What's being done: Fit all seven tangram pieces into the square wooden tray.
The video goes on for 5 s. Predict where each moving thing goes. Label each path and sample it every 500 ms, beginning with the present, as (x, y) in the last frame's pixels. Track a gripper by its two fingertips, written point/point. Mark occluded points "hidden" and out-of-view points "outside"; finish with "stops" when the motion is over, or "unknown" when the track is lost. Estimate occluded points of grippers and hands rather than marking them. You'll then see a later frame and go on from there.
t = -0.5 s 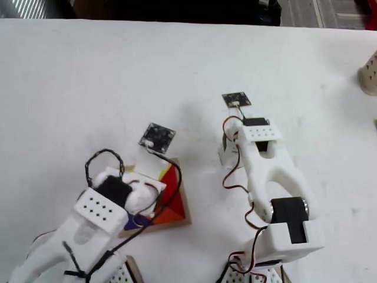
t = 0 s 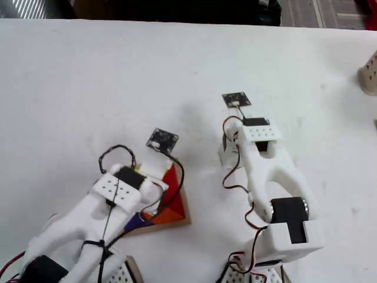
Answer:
left gripper: (133, 195)/(144, 199) (130, 192)/(141, 196) (127, 189)/(139, 193) (109, 182)/(123, 185) (71, 173)/(89, 171) (75, 175)/(114, 168) (76, 175)/(116, 168) (77, 175)/(117, 168) (77, 175)/(117, 168) (77, 175)/(117, 168) (79, 175)/(120, 170)
right gripper: (224, 157)/(235, 154) (221, 157)/(231, 153) (217, 156)/(227, 153) (203, 164)/(212, 160) (158, 197)/(164, 188) (145, 211)/(148, 201) (138, 205)/(140, 195) (146, 189)/(151, 180) (148, 188)/(153, 179) (152, 185)/(158, 176) (171, 177)/(178, 170)

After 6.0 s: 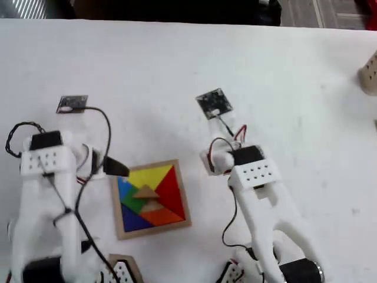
small brown triangle piece: (145, 193) (146, 193) (147, 194) hidden hidden hidden hidden (151, 206) stops
left gripper: (86, 176)/(129, 174) (111, 181)/(138, 182) (132, 185)/(146, 190) (139, 191)/(149, 196) (142, 188)/(152, 193) (147, 196)/(157, 202) (142, 195)/(152, 200) (103, 181)/(116, 182) (93, 187)/(105, 187) (94, 195)/(104, 195) (97, 199)/(107, 200)
right gripper: (216, 160)/(226, 156) (221, 161)/(232, 157) (226, 162)/(237, 158) (226, 162)/(237, 158) (226, 162)/(237, 158) (226, 162)/(237, 158) (226, 162)/(237, 158) (226, 163)/(237, 159) (231, 173)/(240, 170) (231, 198)/(239, 195) (231, 204)/(240, 201)

